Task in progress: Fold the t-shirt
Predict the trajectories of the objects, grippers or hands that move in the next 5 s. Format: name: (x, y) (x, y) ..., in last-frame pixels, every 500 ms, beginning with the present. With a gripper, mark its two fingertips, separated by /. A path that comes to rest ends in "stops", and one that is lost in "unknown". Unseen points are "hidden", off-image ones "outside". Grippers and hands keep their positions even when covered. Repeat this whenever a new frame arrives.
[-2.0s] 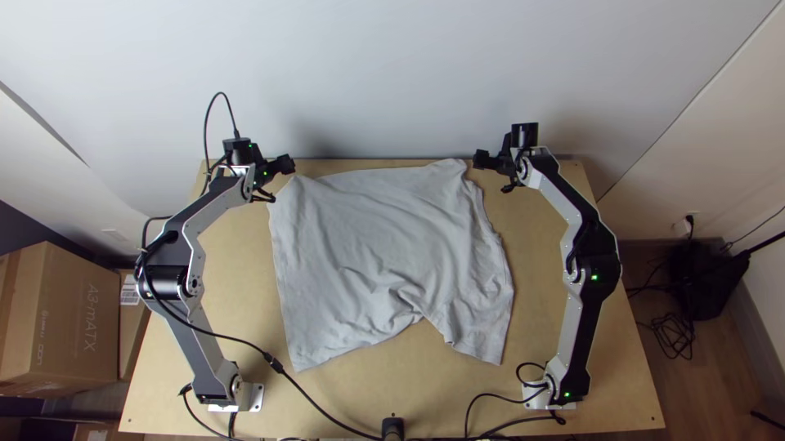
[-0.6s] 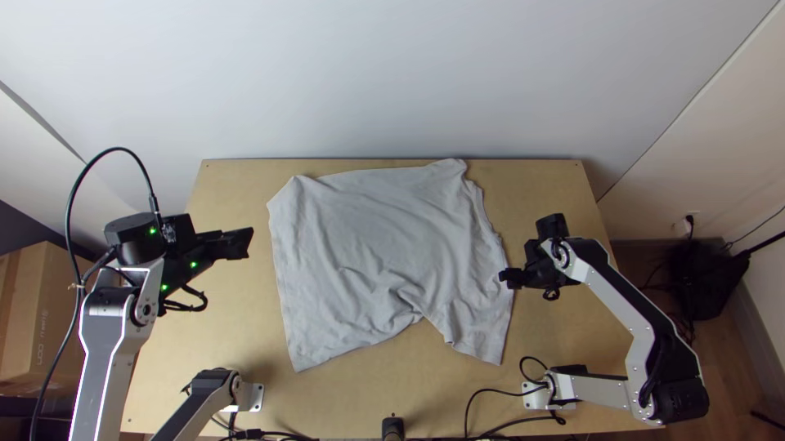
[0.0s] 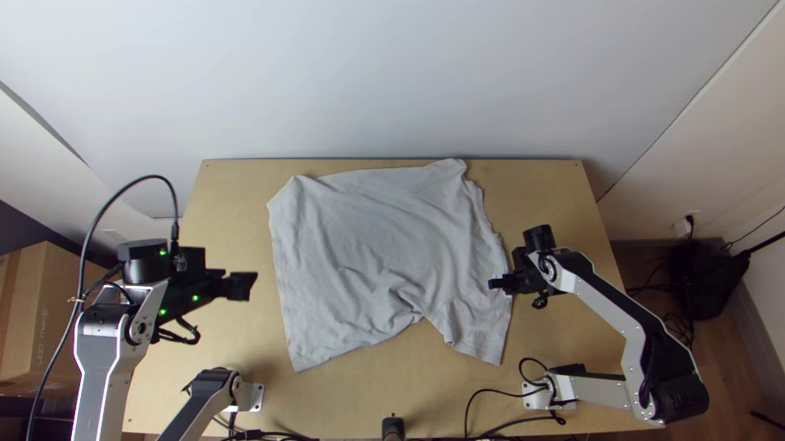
light grey t-shirt: (388, 260) (388, 260) (390, 258) (391, 257) (394, 254) (392, 218) (379, 160) (373, 124) (409, 235) (399, 328) (395, 316)
robot's left gripper: (225, 272)/(262, 276) (254, 333)/(282, 355) (273, 339)/(299, 361) (281, 347)/(305, 371) (289, 335)/(314, 357) (244, 239)/(280, 249) (173, 126)/(221, 129) (42, 36)/(104, 20) outside (197, 253)/(236, 254) (258, 249)/(289, 248)
robot's right gripper: (489, 288)/(520, 286) (492, 283)/(523, 281) (495, 278)/(527, 276) (498, 277)/(530, 277) (505, 269)/(539, 270) (516, 229)/(551, 230) (540, 100)/(581, 103) (598, 13)/(654, 13) outside (548, 211)/(591, 202) (490, 230)/(521, 228)

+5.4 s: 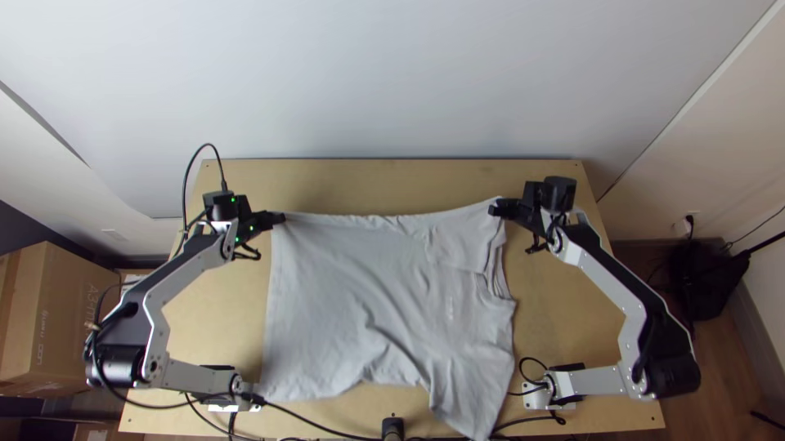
light grey t-shirt: (392, 306) (389, 279) (390, 259) (390, 262) (391, 266) stops
robot's left gripper: (260, 217)/(288, 211) (265, 193)/(291, 187) (268, 181)/(294, 172) (269, 195)/(295, 186) (263, 217)/(291, 208) (264, 233)/(292, 226) (247, 228)/(276, 221) (236, 228)/(267, 222) (235, 230)/(267, 226) (250, 274)/(281, 285) (250, 319)/(275, 341)
robot's right gripper: (484, 197)/(513, 199) (475, 171)/(502, 175) (472, 153)/(498, 159) (475, 173)/(502, 182) (480, 187)/(508, 196) (477, 213)/(505, 221) (497, 224)/(526, 233) (497, 302)/(530, 311) (479, 327)/(512, 331) (471, 334)/(502, 337) (473, 328)/(504, 332)

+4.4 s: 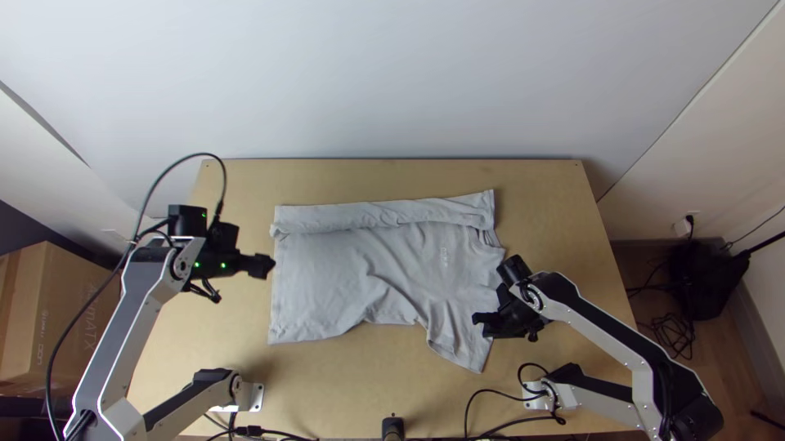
light grey t-shirt: (391, 269) (391, 269) (392, 268) (394, 267) (396, 261) (394, 249) (393, 238) (391, 230) stops
robot's left gripper: (248, 260)/(279, 267) (249, 310)/(275, 331) (257, 325)/(281, 347) (263, 325)/(286, 347) (252, 316)/(277, 334) (256, 277)/(283, 293) (258, 238)/(286, 250) (263, 214)/(289, 224) (264, 216)/(291, 223) (267, 215)/(293, 217) (261, 217)/(279, 209)
robot's right gripper: (471, 333)/(502, 336) (472, 330)/(503, 334) (474, 322)/(505, 327) (482, 315)/(513, 320) (506, 298)/(536, 306) (496, 267)/(527, 271) (486, 230)/(516, 233) (477, 201)/(506, 204) (473, 197)/(500, 200) (483, 190)/(511, 194) (487, 164)/(510, 179)

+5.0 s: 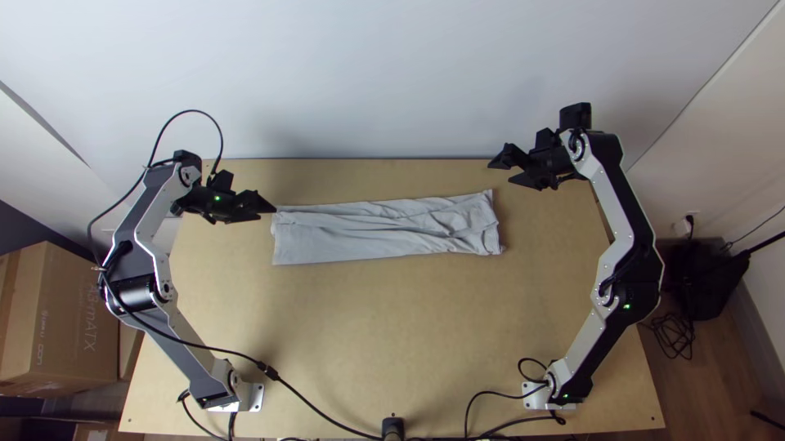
light grey t-shirt: (389, 228) (389, 228) (390, 228) (390, 228) (339, 233) (331, 231) (323, 229) (315, 228) (325, 230) (335, 231) (339, 232)
robot's left gripper: (261, 217)/(279, 209) (265, 232)/(282, 224) (286, 231)/(304, 225) (291, 230)/(311, 227) (240, 239)/(261, 232) (173, 232)/(204, 233) (188, 179)/(225, 195) (259, 170)/(291, 193) (305, 188)/(334, 210) (327, 198)/(350, 221) (358, 199)/(377, 222)
robot's right gripper: (487, 164)/(510, 179) (482, 154)/(500, 173) (477, 145)/(495, 164) (480, 147)/(498, 166) (479, 167)/(498, 184) (485, 179)/(505, 194) (500, 181)/(520, 197) (510, 180)/(530, 196) (519, 192)/(540, 208) (518, 209)/(539, 223) (516, 237)/(537, 249)

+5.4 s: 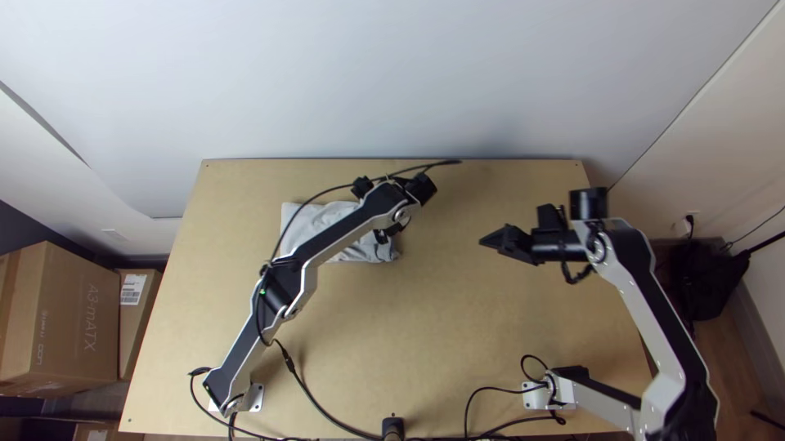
light grey t-shirt: (340, 232) (340, 232) (340, 232) (340, 232) (339, 232) (339, 232) (339, 232) (339, 232) (340, 232) (405, 212) (482, 201)
robot's left gripper: (358, 185)/(381, 208) (343, 159)/(378, 181) (255, 126)/(305, 138) (190, 131)/(242, 132) (180, 132)/(230, 130) (179, 131)/(229, 128) (165, 131)/(215, 128) (159, 130)/(210, 127) (146, 131)/(198, 127) stops
robot's right gripper: (477, 239)/(498, 250) (435, 224)/(458, 230) (380, 207)/(410, 202) (358, 215)/(387, 205) (384, 234)/(413, 224) (396, 230)/(426, 226) (370, 185)/(397, 195) (364, 213)/(388, 224) (363, 224)/(387, 233) (421, 202)/(441, 216) (519, 192)/(535, 210)

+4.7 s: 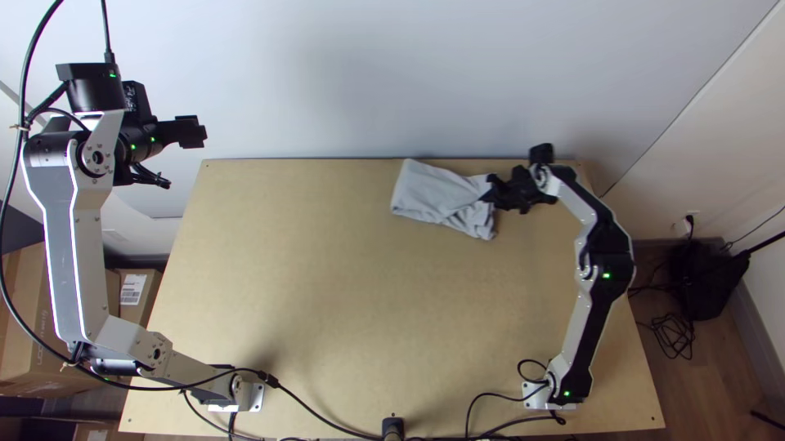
light grey t-shirt: (444, 200) (516, 202) (543, 203) stops
robot's left gripper: (146, 130)/(198, 127) (147, 128)/(199, 125) (160, 128)/(210, 125) (130, 119)/(185, 116) (24, 163)/(94, 156) (104, 247)/(165, 242) (174, 251)/(223, 251) (216, 266)/(255, 268) stops
robot's right gripper: (473, 191)/(491, 207) (549, 200)/(566, 216) (590, 200)/(611, 211) (664, 116)/(709, 119) outside (680, 234)/(749, 241) (610, 252)/(662, 257) (570, 263)/(608, 274) stops

